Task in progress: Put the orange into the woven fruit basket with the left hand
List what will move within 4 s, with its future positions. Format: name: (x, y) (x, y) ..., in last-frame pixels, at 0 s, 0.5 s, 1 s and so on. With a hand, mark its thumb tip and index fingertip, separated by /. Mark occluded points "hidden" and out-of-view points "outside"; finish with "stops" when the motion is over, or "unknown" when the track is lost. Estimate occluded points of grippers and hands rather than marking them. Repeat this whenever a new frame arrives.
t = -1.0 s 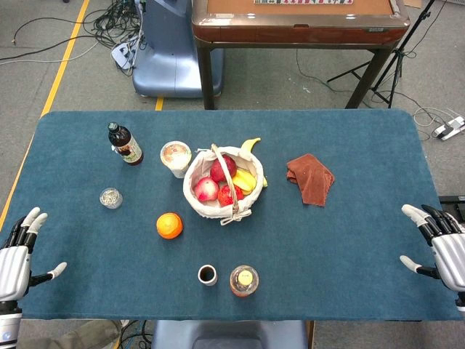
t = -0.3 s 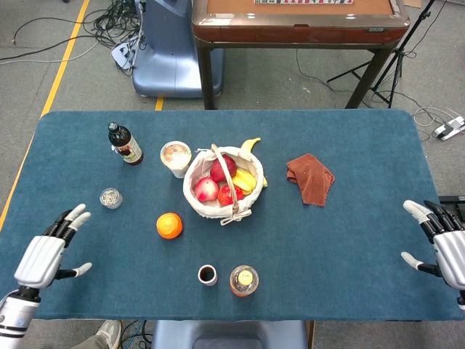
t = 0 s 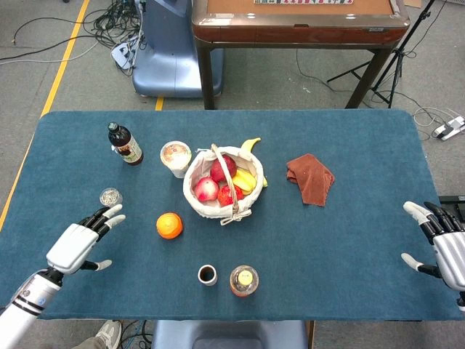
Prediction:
orange: (169, 225) (169, 225) (169, 225) (169, 225) (158, 224) (167, 211) (193, 196) (219, 181) (213, 190)
left robot hand: (111, 262)/(124, 217) (136, 252)/(151, 210) (153, 246)/(168, 207) (165, 242)/(176, 211) (157, 239)/(165, 209) (168, 227)/(174, 195) (193, 212)/(199, 180) (190, 204)/(198, 159) (129, 216)/(124, 171)
right robot hand: (402, 254)/(404, 206) (405, 257)/(407, 208) (408, 257)/(411, 208) (413, 258)/(418, 209) (413, 258)/(418, 208) (410, 257)/(414, 208) (412, 260)/(416, 210) stops

